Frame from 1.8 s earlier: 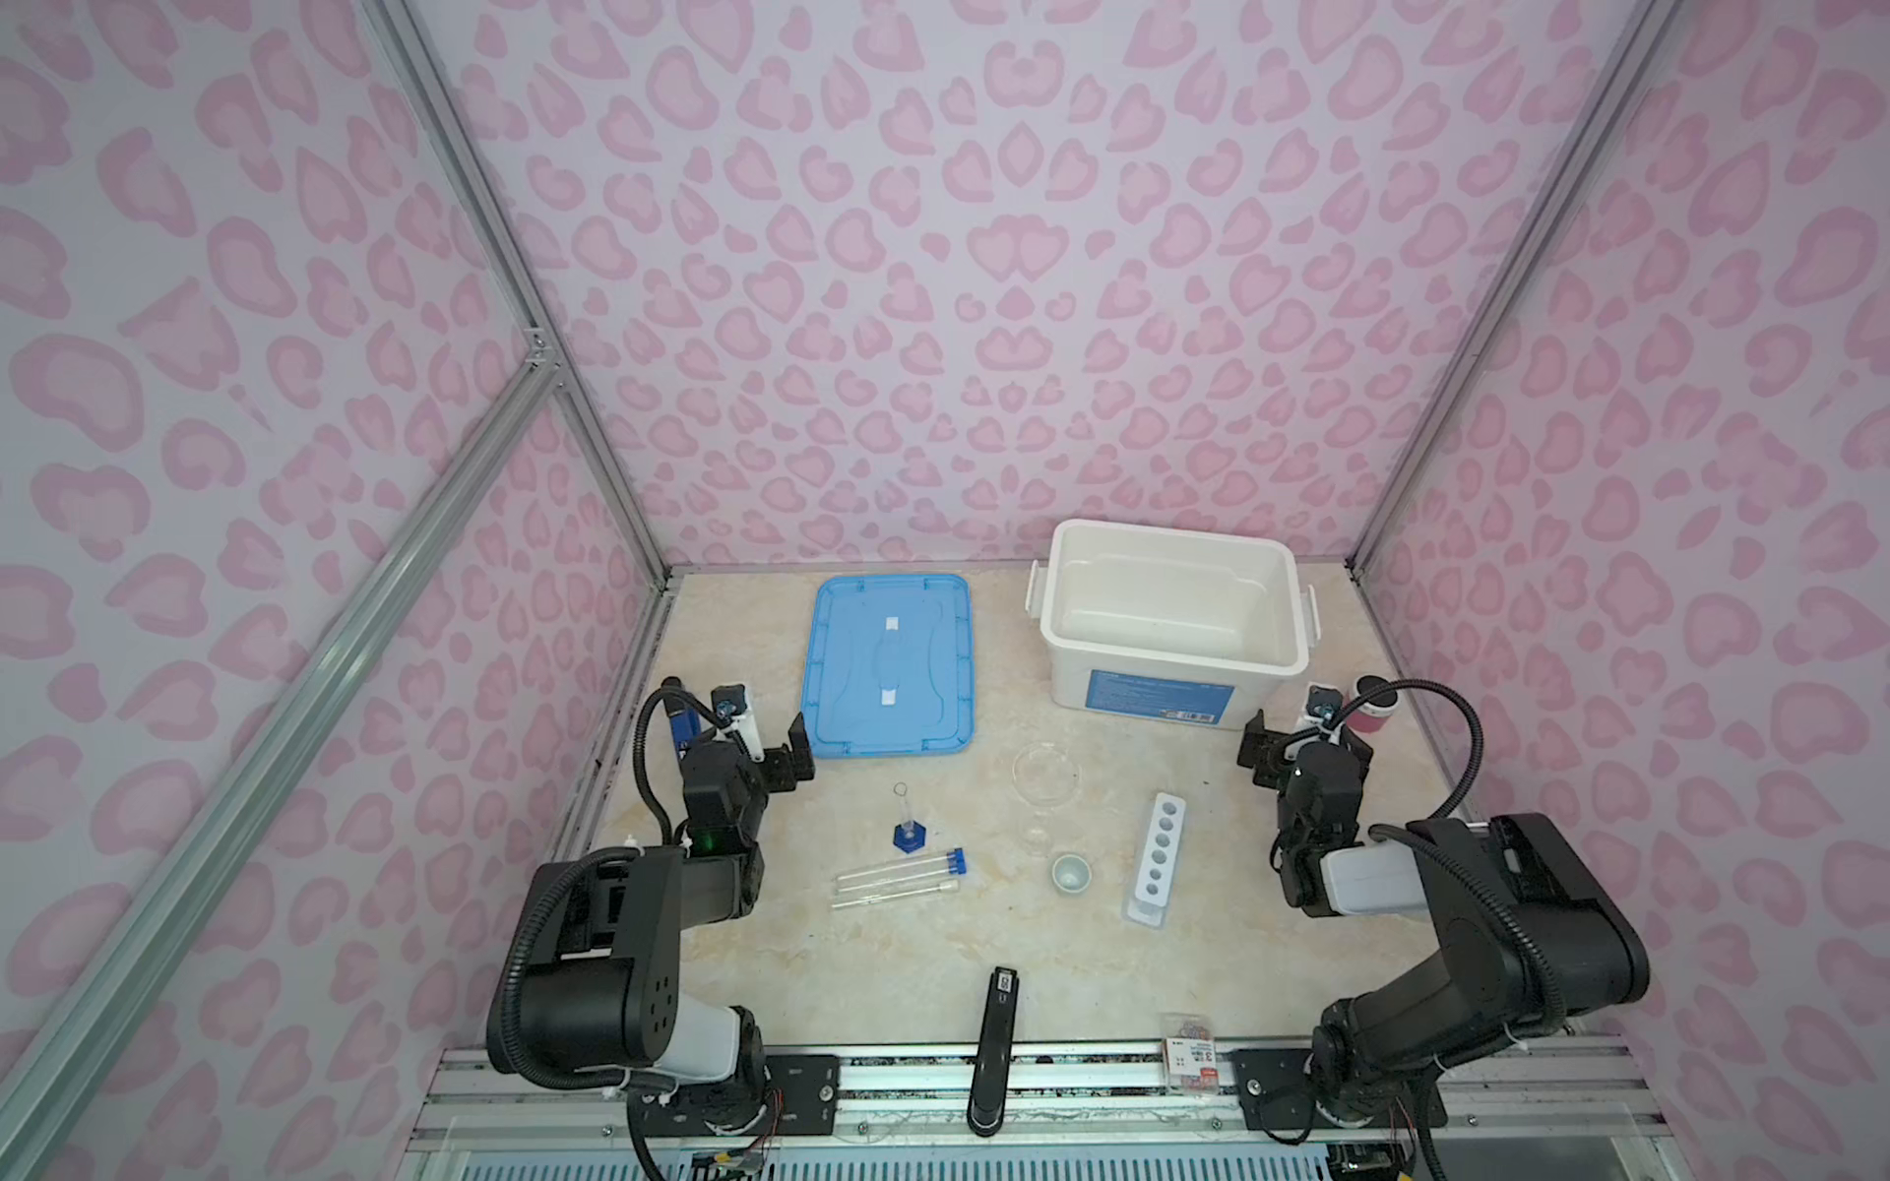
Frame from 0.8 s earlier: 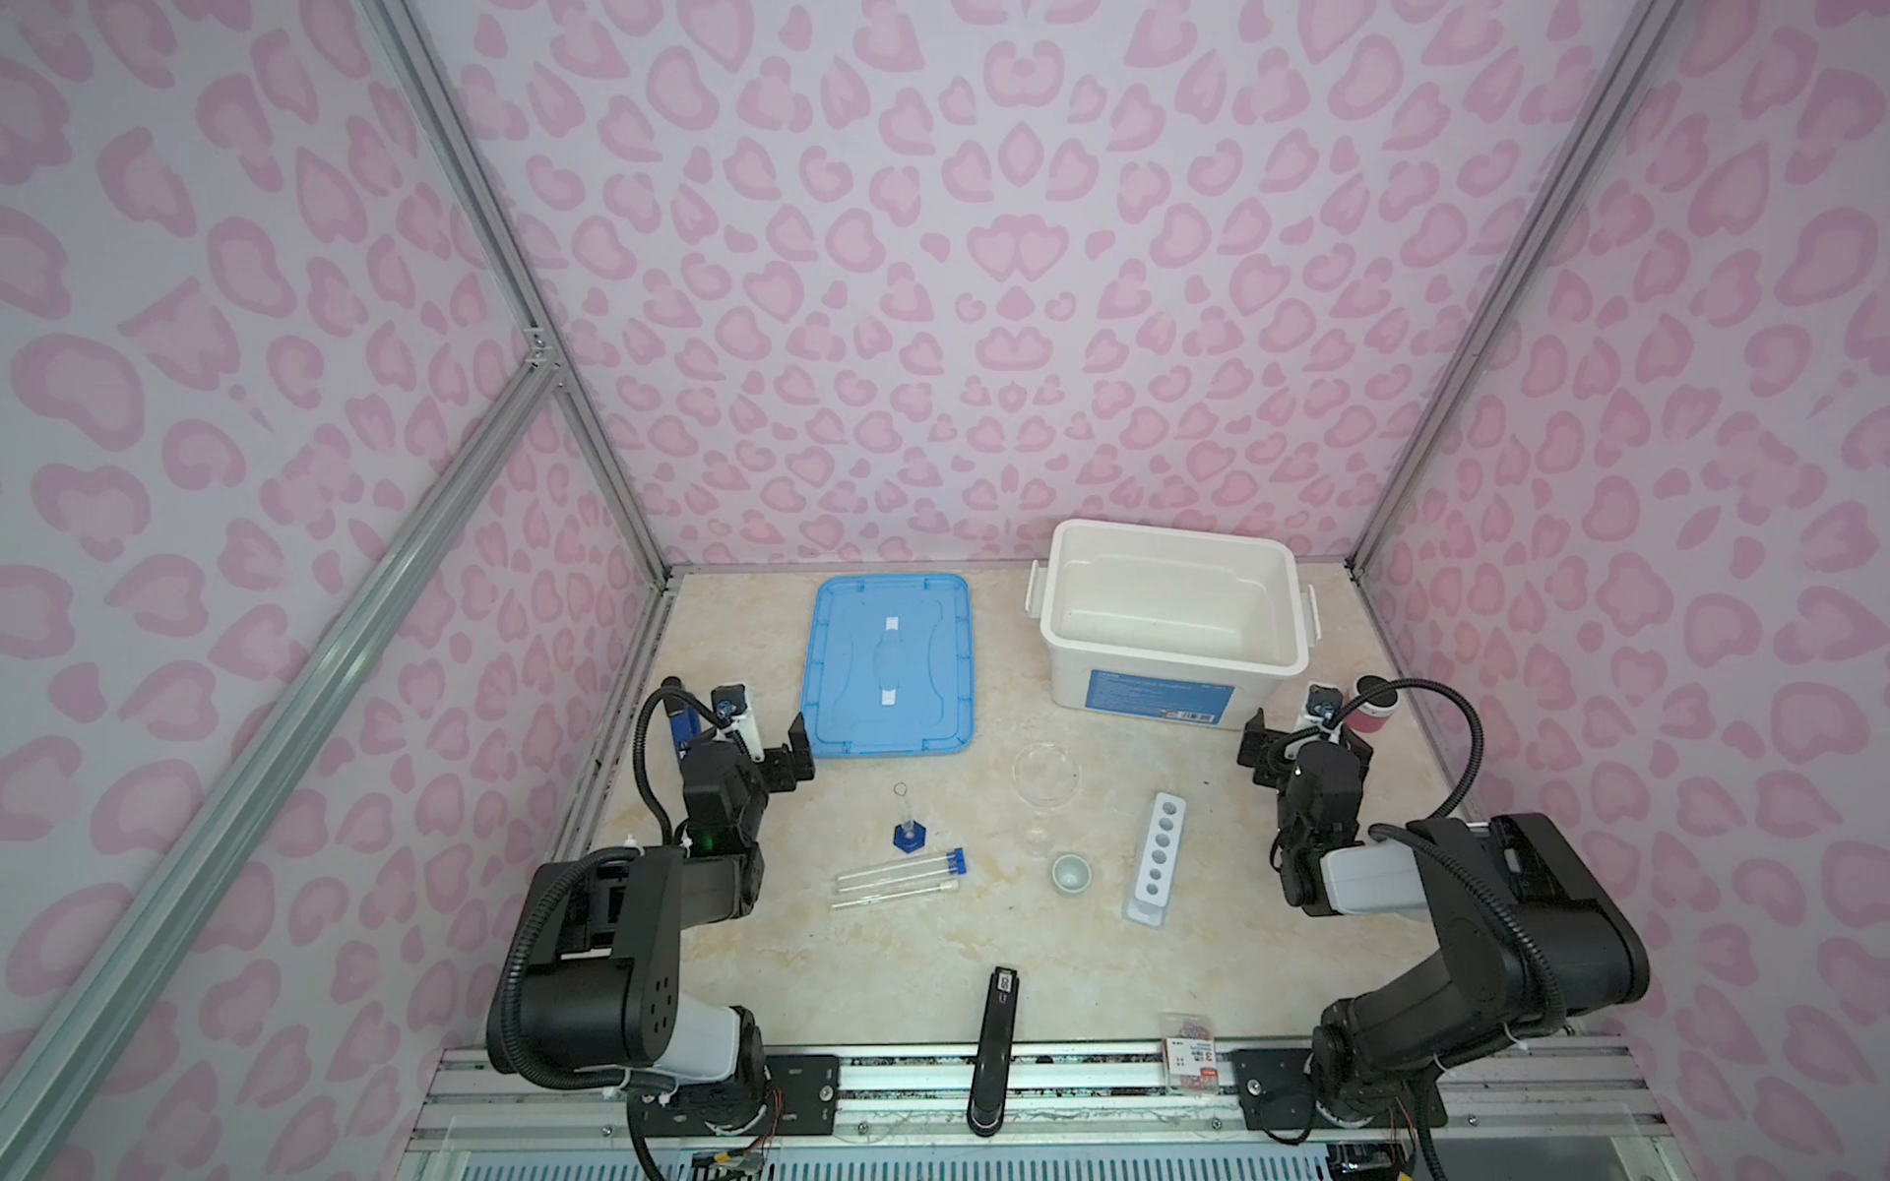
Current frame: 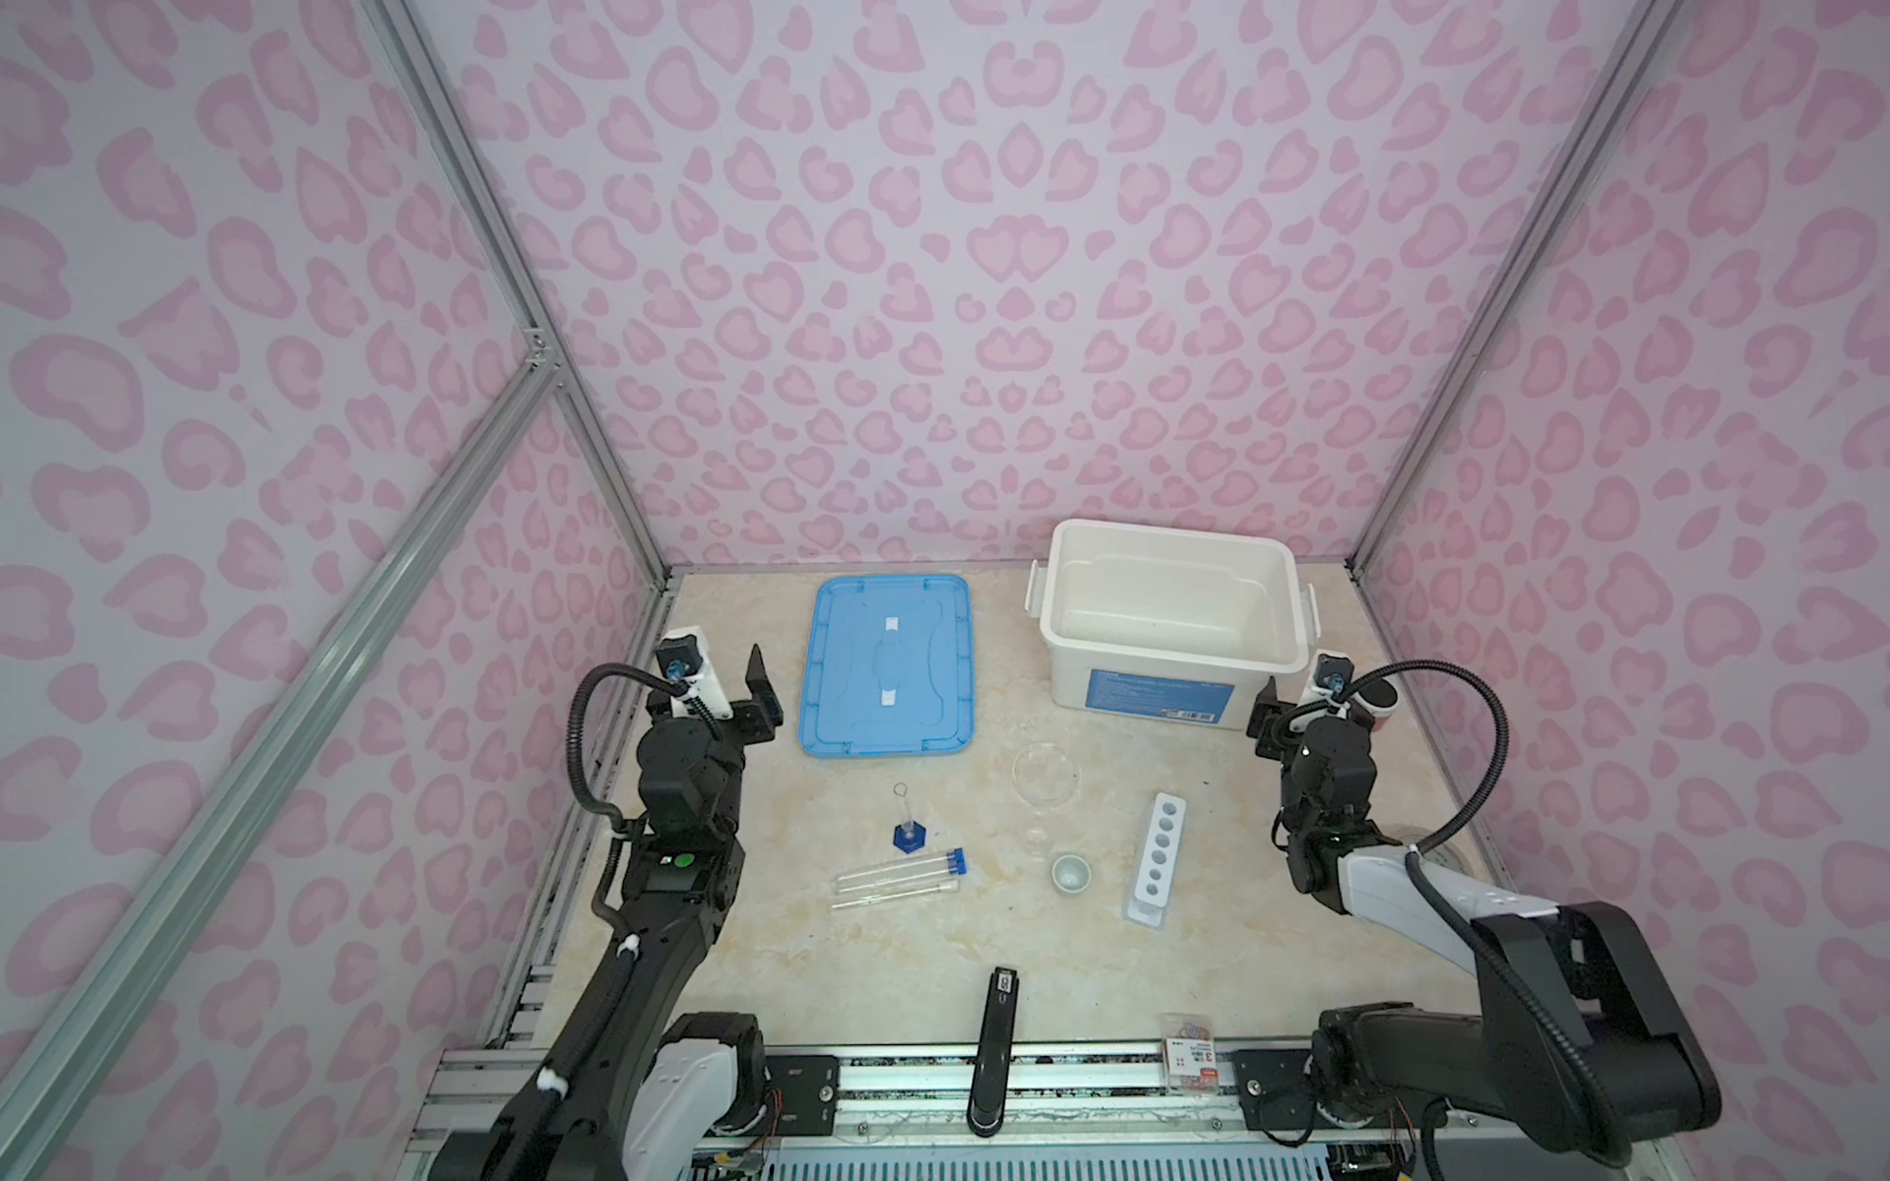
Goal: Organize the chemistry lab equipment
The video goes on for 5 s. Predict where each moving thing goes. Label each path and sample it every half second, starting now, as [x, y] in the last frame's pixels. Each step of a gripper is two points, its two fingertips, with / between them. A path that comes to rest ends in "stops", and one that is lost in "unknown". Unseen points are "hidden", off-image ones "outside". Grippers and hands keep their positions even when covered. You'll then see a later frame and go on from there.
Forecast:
robot's left gripper: [691, 659]/[755, 649] [769, 666]/[819, 679] [864, 825]/[891, 861] [837, 868]/[857, 901] [838, 858]/[857, 888] [846, 855]/[863, 882] [858, 852]/[873, 880] [870, 857]/[881, 883] [877, 863]/[887, 887] [878, 841]/[888, 867] [891, 870]/[899, 897]
robot's right gripper: [1275, 681]/[1340, 694] [1285, 686]/[1352, 698] [1232, 703]/[1288, 702] [1208, 708]/[1258, 703] [1176, 698]/[1223, 689] [1164, 699]/[1207, 689] [1160, 697]/[1203, 687] [1162, 701]/[1204, 691] [1164, 704]/[1206, 695] stops

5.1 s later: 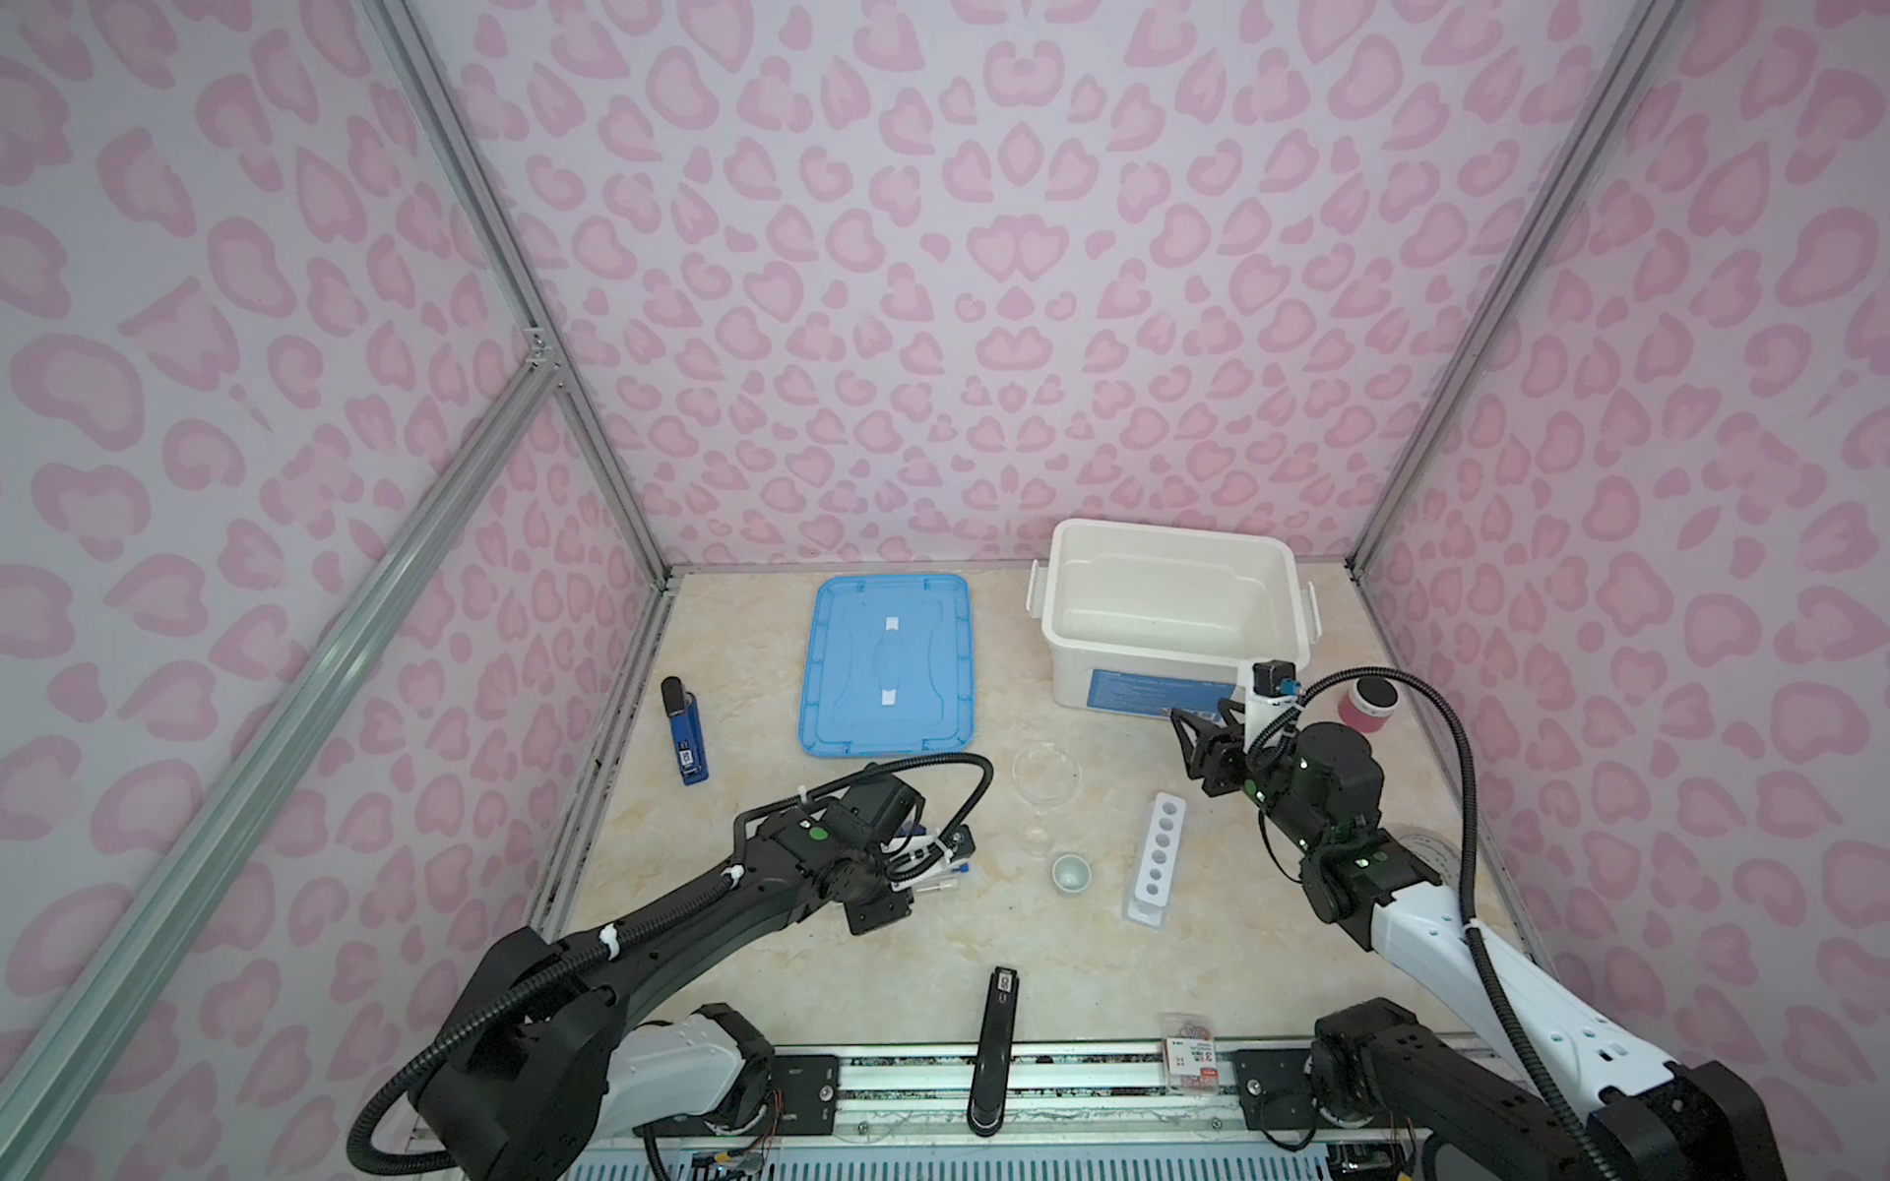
clear uncapped test tube: [895, 895] [895, 895] [895, 895] [895, 895] hidden [939, 839] [957, 821] stops
robot's left gripper: [893, 875]/[900, 899] [896, 884]/[901, 905] [898, 888]/[902, 906] [903, 889]/[907, 902] [915, 883]/[919, 895] [939, 840]/[944, 852] [967, 813]/[973, 825] stops
robot's right gripper: [1174, 712]/[1216, 704] [1170, 719]/[1211, 711] [1168, 720]/[1209, 712] [1167, 722]/[1208, 714] [1170, 720]/[1211, 712] [1163, 717]/[1205, 707] [1083, 797]/[1114, 766] [1018, 801]/[1042, 771] [989, 803]/[1008, 780] stops

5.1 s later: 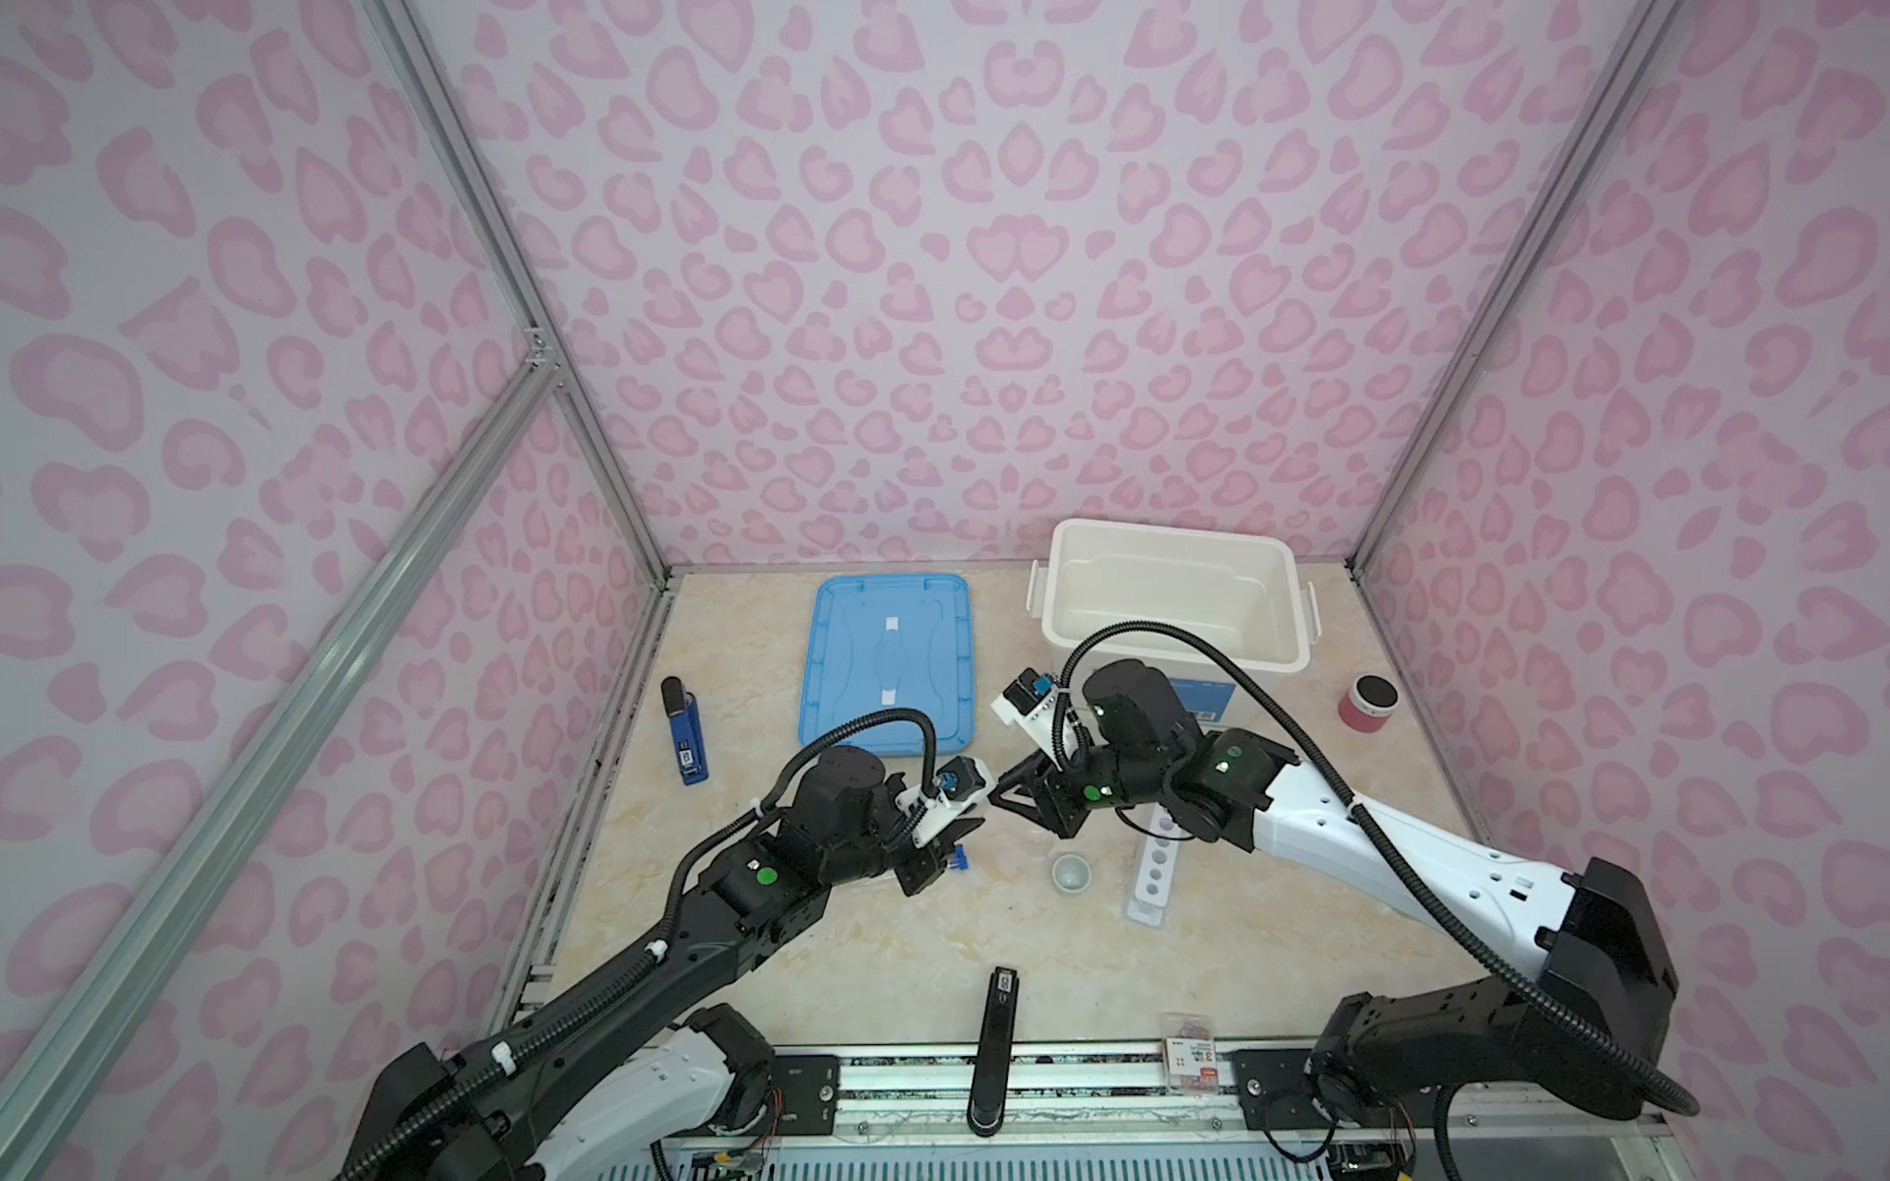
clear uncapped test tube: [957, 821] [957, 821] [986, 814] [1034, 801] [1069, 794] hidden hidden hidden hidden [1185, 801] [1175, 803]
robot's right gripper: [990, 796]/[1000, 785] [991, 794]/[995, 789] [1000, 786]/[1004, 781] [1046, 769]/[1051, 765] [1124, 753]/[1130, 749] [1193, 758]/[1201, 755] [1212, 762]/[1219, 760] [1211, 760]/[1218, 759] [1199, 761]/[1206, 759] stops

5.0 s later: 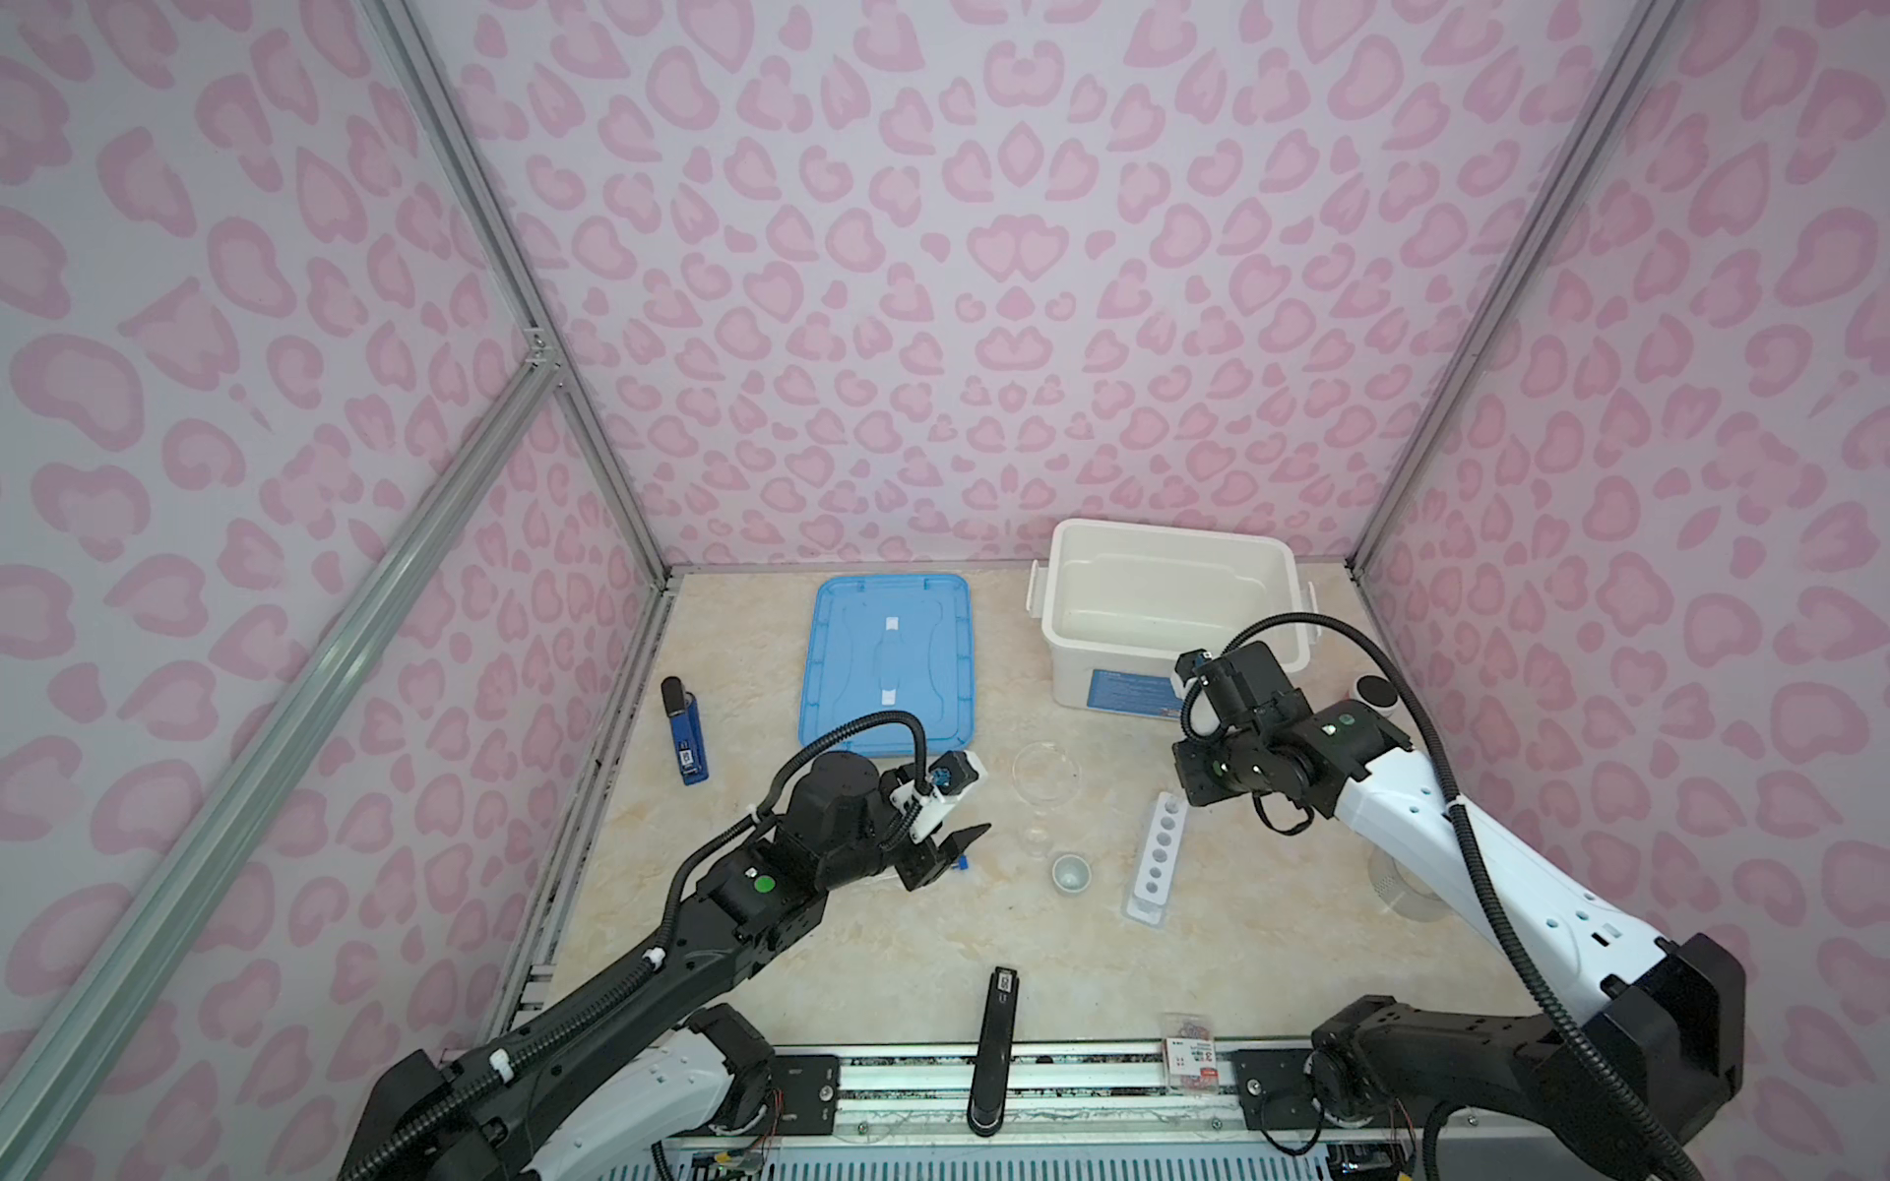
robot's left gripper: [960, 781]/[986, 825] [960, 780]/[986, 824] [961, 779]/[987, 823] [960, 777]/[987, 822] [958, 777]/[985, 821] [953, 786]/[978, 830] [916, 832]/[935, 876] [884, 867]/[894, 902] [886, 869]/[893, 897] [892, 864]/[897, 886] [900, 864]/[904, 884]
robot's right gripper: [1189, 767]/[1196, 765] [1185, 769]/[1192, 766] [1182, 767]/[1189, 765] [1180, 772]/[1195, 768] [1171, 768]/[1201, 759] [1182, 744]/[1214, 734] [1163, 745]/[1190, 735] [1148, 739]/[1170, 729] [1150, 732]/[1171, 722] stops

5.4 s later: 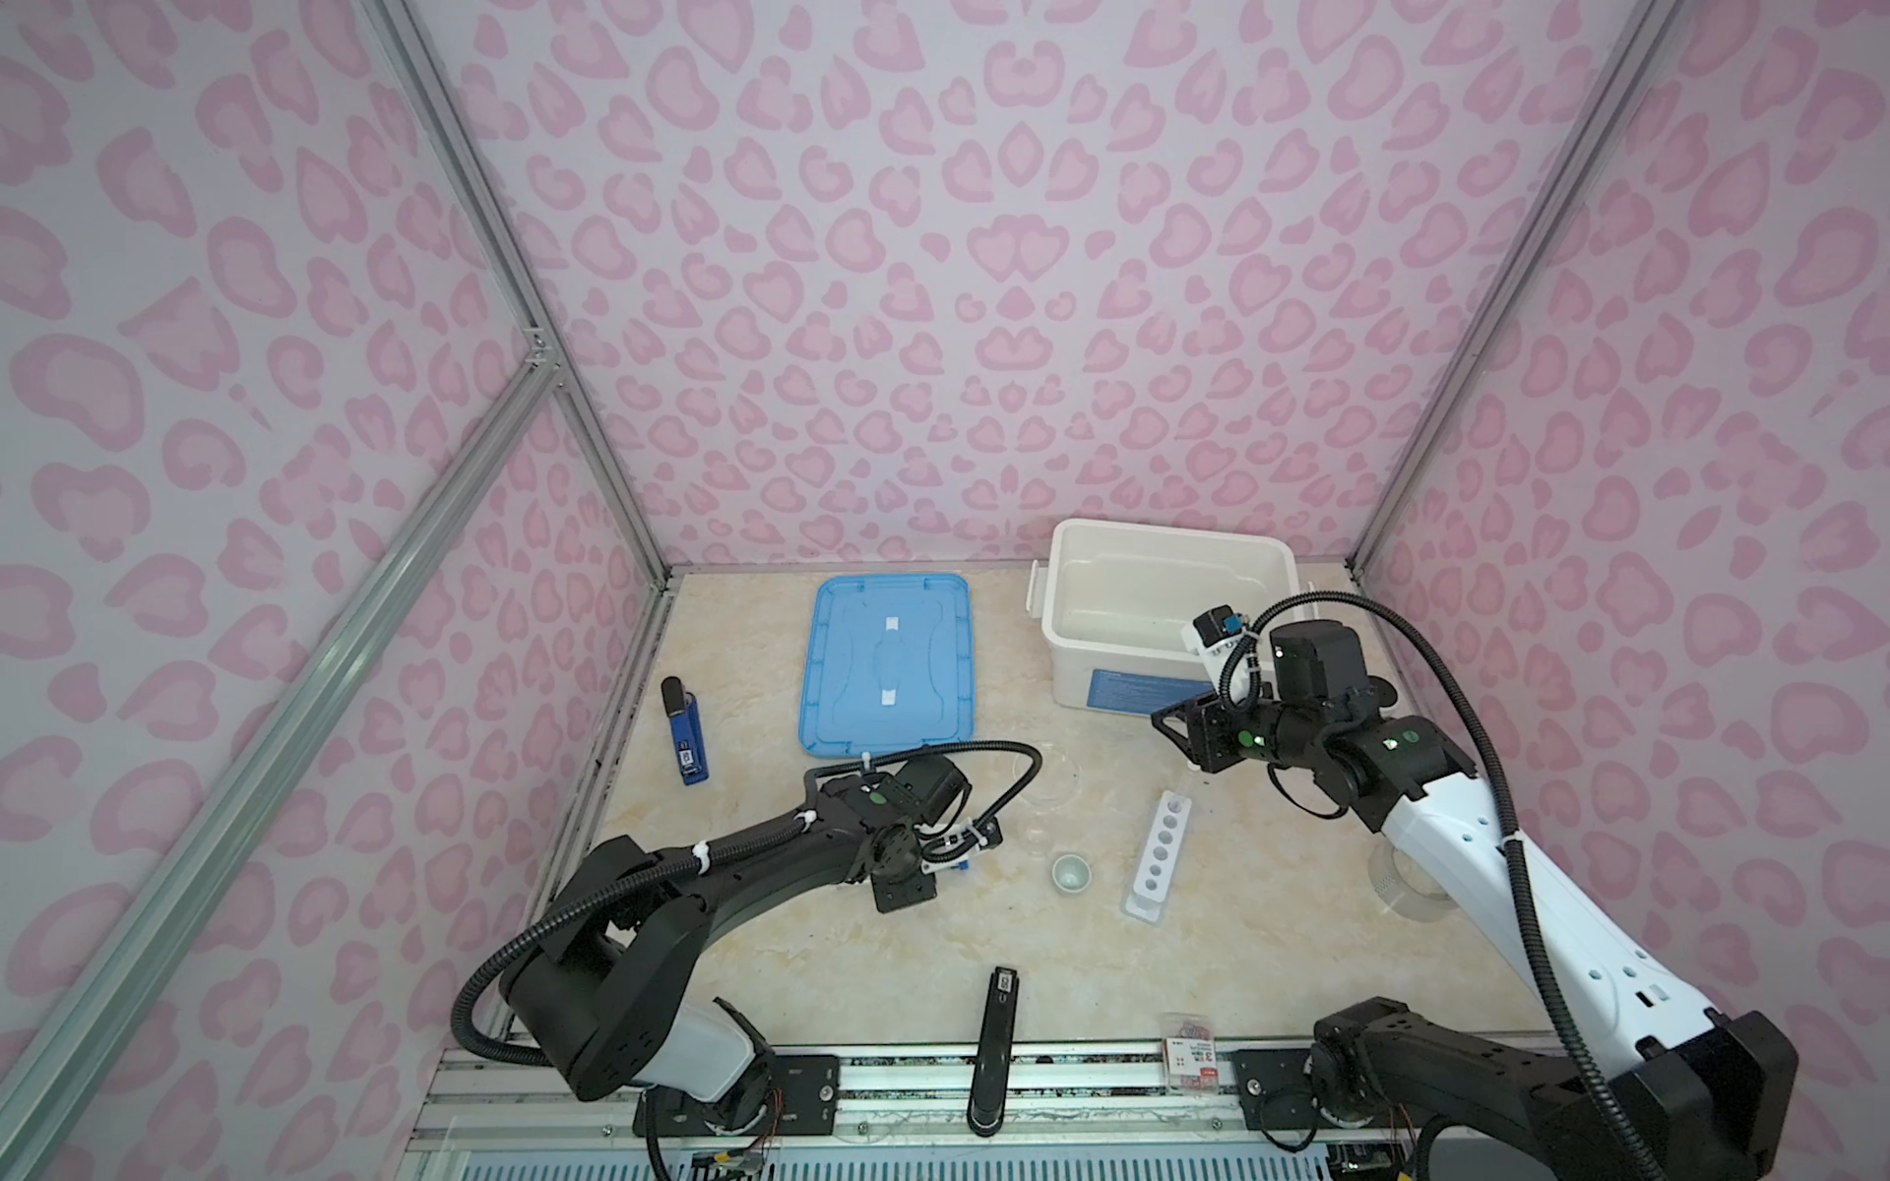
blue-capped test tube: [901, 877] [901, 877] [901, 877] [904, 886] [907, 892] [907, 892] [923, 868] [939, 844] [963, 797] stops
robot's left gripper: [907, 863]/[911, 882] [908, 868]/[912, 886] [911, 870]/[915, 887] [915, 877]/[918, 894] [918, 885]/[920, 902] [918, 888]/[920, 901] [928, 875]/[930, 887] [959, 829]/[962, 842] [980, 786]/[986, 798] stops
robot's right gripper: [1154, 718]/[1174, 711] [1155, 718]/[1175, 711] [1154, 722]/[1173, 716] [1153, 723]/[1172, 717] [1154, 723]/[1174, 716] [1157, 724]/[1177, 717] [1161, 721]/[1182, 714] [1148, 737]/[1169, 727] [1085, 783]/[1103, 764] [1030, 765]/[1047, 744] [1014, 770]/[1033, 746]

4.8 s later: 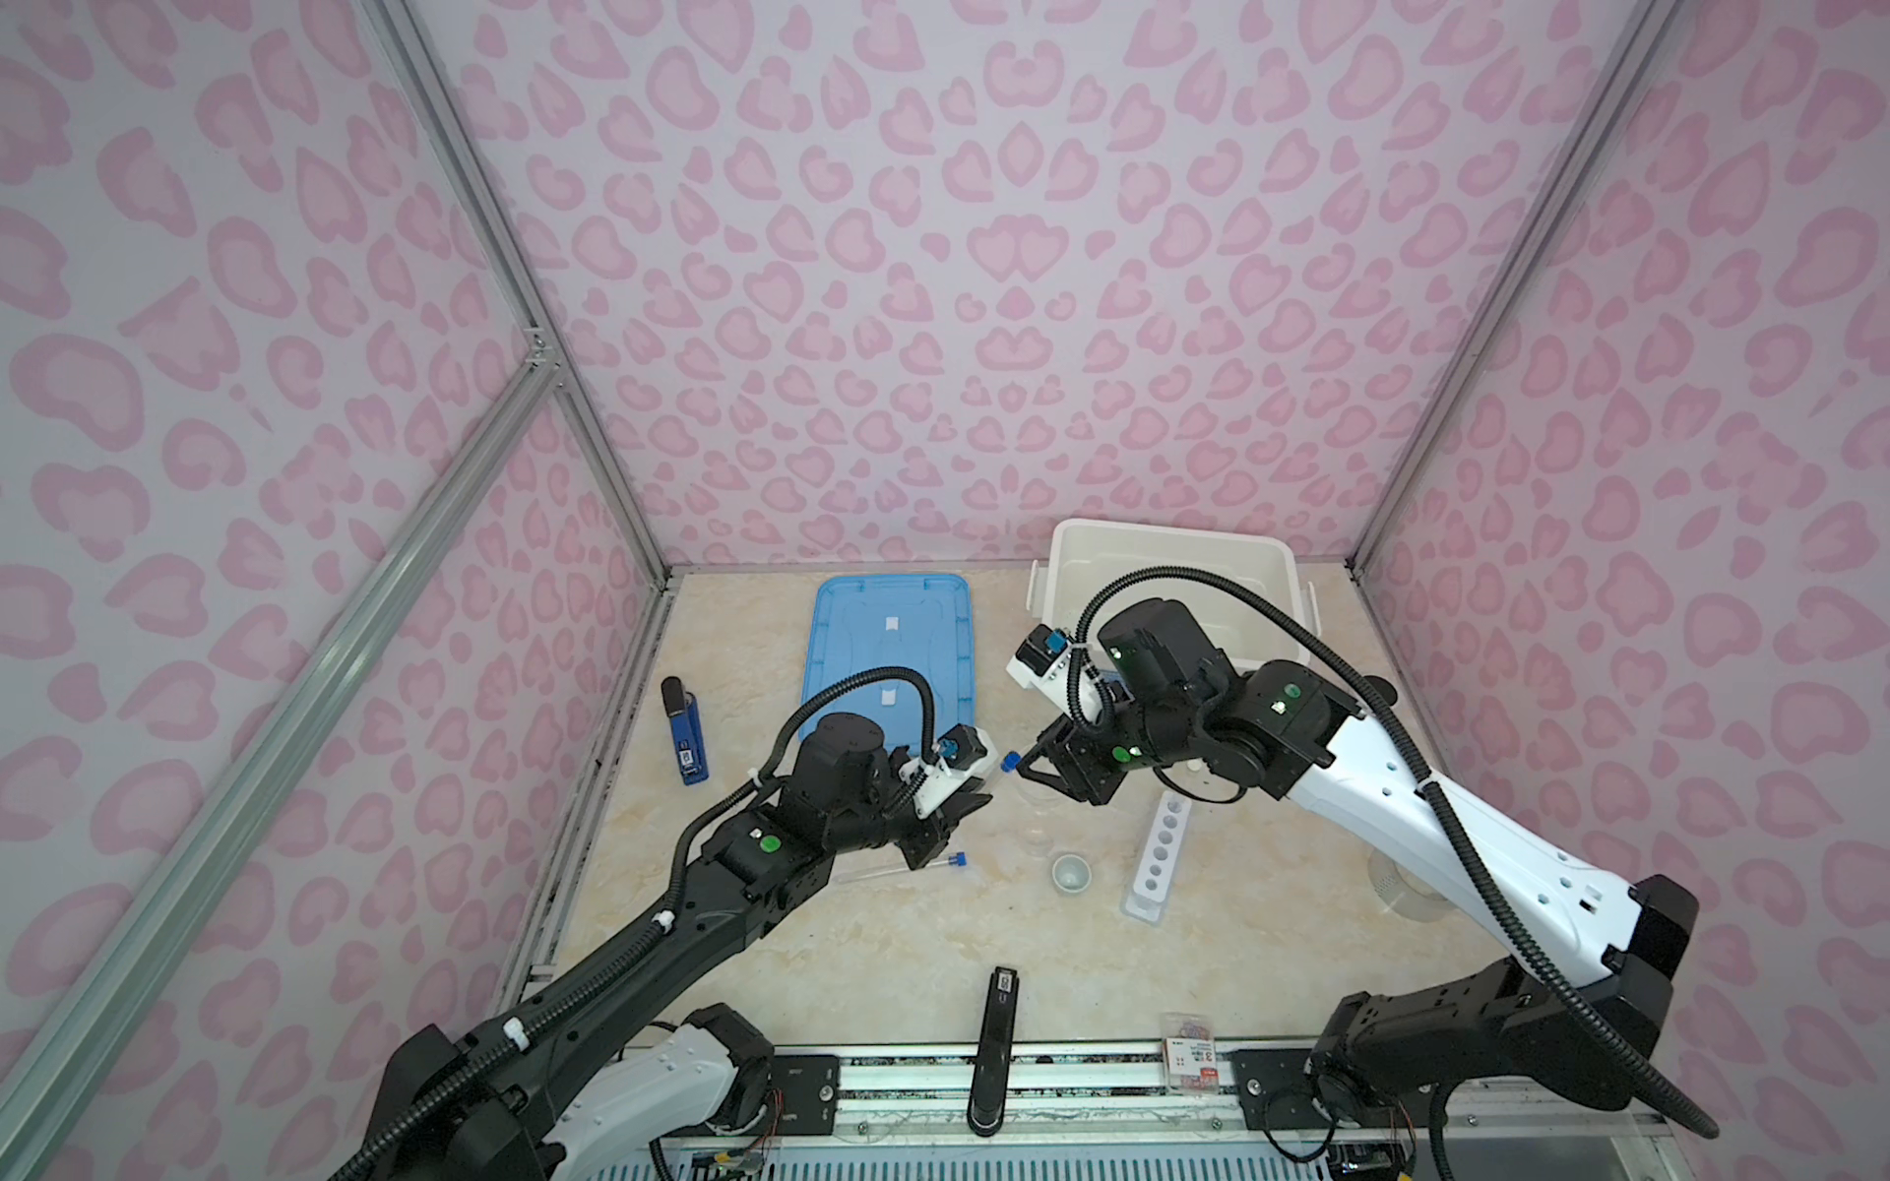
blue-capped test tube: [960, 794] [961, 793] [962, 792] [963, 791] [963, 791] [963, 792] [975, 794] [1048, 794] [1158, 804] [1184, 808] [1181, 806]
robot's left gripper: [982, 785]/[988, 797] [982, 786]/[988, 798] [983, 785]/[989, 797] [985, 787]/[990, 799] [985, 787]/[990, 799] [985, 787]/[990, 799] [971, 762]/[1000, 819] [958, 745]/[994, 804] [962, 742]/[998, 800] stops
robot's right gripper: [1020, 769]/[1038, 746] [1010, 780]/[1029, 757] [1002, 776]/[1018, 756] [1001, 771]/[1014, 755] [1000, 772]/[1011, 760] [999, 770]/[1005, 763] [1004, 768]/[1009, 762] [1081, 759]/[1087, 753] [1169, 783]/[1177, 778] [1200, 776]/[1209, 772] [1188, 771]/[1197, 768]

